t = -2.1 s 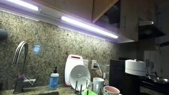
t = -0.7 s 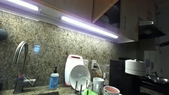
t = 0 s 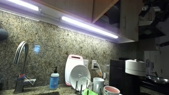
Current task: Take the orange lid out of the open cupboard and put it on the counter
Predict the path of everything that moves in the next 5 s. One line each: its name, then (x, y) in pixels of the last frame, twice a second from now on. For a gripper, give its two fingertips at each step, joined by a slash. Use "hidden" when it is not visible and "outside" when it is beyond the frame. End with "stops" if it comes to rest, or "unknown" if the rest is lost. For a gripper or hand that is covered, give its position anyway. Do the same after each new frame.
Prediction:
gripper: (149, 27)/(140, 16) (148, 27)/(139, 17) (145, 27)/(135, 18) (146, 29)/(136, 21) (138, 20)/(130, 10) (133, 17)/(127, 6) (133, 17)/(127, 6) (129, 14)/(124, 3) (123, 12)/(118, 2) (120, 13)/(116, 4) (117, 10)/outside

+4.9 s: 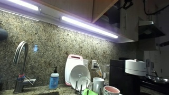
gripper: (118, 10)/(114, 0) (117, 10)/(114, 0) (115, 11)/(111, 1) (112, 11)/(108, 1) (110, 10)/outside (110, 11)/(107, 2) (110, 12)/(107, 2) (110, 14)/(106, 5) (110, 14)/(106, 6) (109, 13)/(106, 4) (108, 14)/(105, 6)

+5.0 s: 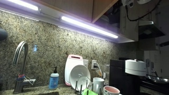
gripper: (108, 14)/(105, 6) (109, 14)/(106, 5) (109, 13)/(106, 5) (109, 14)/(106, 5) (109, 15)/(105, 6) (109, 15)/(105, 6) (109, 15)/(105, 6) (108, 15)/(105, 7) (108, 14)/(105, 6) (107, 13)/(105, 7) (106, 11)/(105, 10)

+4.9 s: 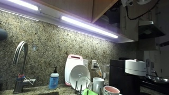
gripper: (106, 12)/(105, 9) (106, 11)/(105, 10) (108, 13)/(105, 6) (109, 13)/(105, 5) (108, 14)/(105, 6) (107, 14)/(104, 6) (105, 13)/(104, 9) (105, 11)/(104, 10) (107, 12)/(104, 7) (108, 14)/(104, 5) (106, 13)/(102, 5)

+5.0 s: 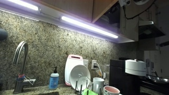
gripper: (106, 13)/(102, 5) (105, 14)/(102, 6) (105, 13)/(101, 5) (104, 14)/(100, 5) (102, 13)/(100, 7) (101, 11)/(101, 10) (103, 8)/(102, 7) (106, 6)/(105, 5) (106, 6)/(105, 4) (106, 7)/(105, 6) (109, 5)/(108, 4)

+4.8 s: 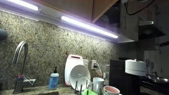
orange lid: (105, 11) (107, 11) (109, 11) (111, 12) (113, 16) (115, 20) (117, 24) (118, 25) (117, 26) (114, 28) (110, 29)
gripper: (107, 6)/(107, 5) (111, 5)/(111, 3) (115, 7)/(114, 5) (118, 7)/(118, 6) (123, 9)/(122, 7) (123, 16)/(122, 15) (123, 19)/(122, 18) (123, 20)/(122, 18) (122, 22)/(121, 20) (119, 23)/(118, 22) (117, 24)/(116, 22)

